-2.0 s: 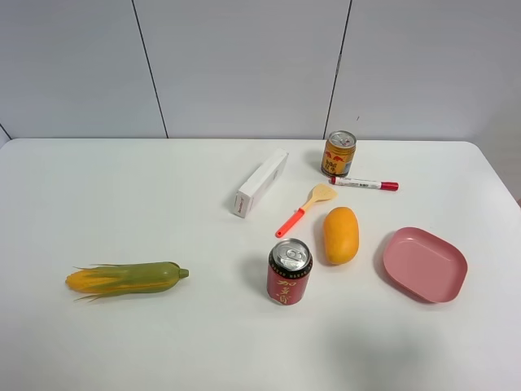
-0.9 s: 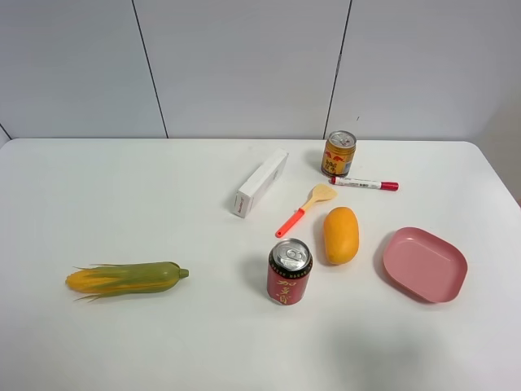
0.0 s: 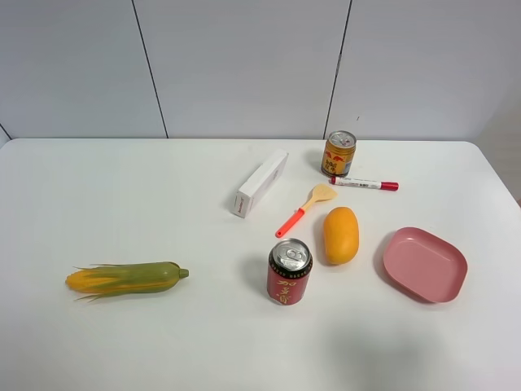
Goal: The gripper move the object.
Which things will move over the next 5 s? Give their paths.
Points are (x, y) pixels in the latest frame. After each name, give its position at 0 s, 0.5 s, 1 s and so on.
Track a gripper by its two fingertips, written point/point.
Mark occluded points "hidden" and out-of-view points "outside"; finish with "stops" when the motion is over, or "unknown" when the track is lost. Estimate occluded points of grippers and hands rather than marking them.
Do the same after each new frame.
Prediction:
black robot gripper: outside outside (5, 200)/(5, 189) (54, 183)/(53, 172) (135, 155)/(133, 143) (222, 206)/(212, 185) (284, 245)/(264, 219) (297, 254)/(271, 231) (309, 272)/(278, 246) (316, 283)/(281, 255) (309, 280)/(276, 255)

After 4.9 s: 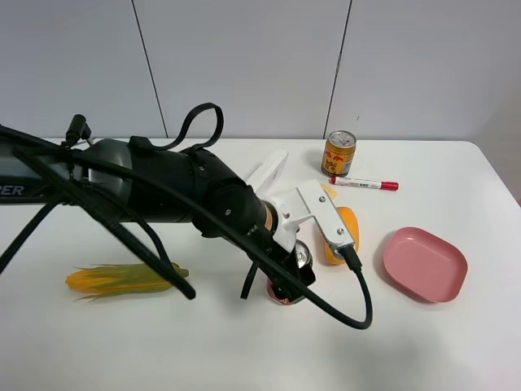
red drink can: (289, 272) (287, 267) (286, 267) (286, 265) (282, 261) (267, 220) (200, 159) (170, 156) (158, 171) (149, 183) (152, 185)
black robot gripper: (310, 280)/(277, 255) (304, 280)/(272, 256) (304, 281)/(272, 257) (307, 279)/(273, 255) (304, 273)/(269, 251) (289, 232)/(253, 210) (221, 166)/(186, 149) (191, 159)/(157, 146) (180, 171)/(146, 160) (171, 182)/(137, 172) (175, 185)/(140, 173)

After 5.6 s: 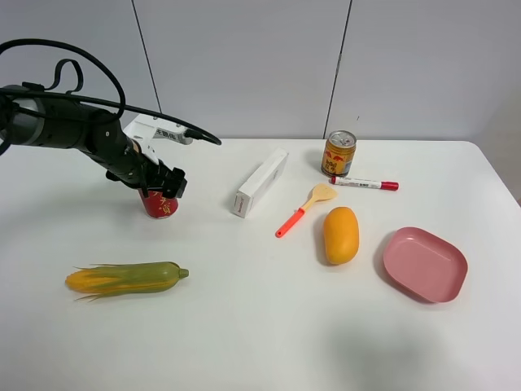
black robot gripper: (181, 188)/(142, 174) (147, 158)/(115, 144) (73, 104)/(54, 87) outside outside outside outside outside outside outside outside

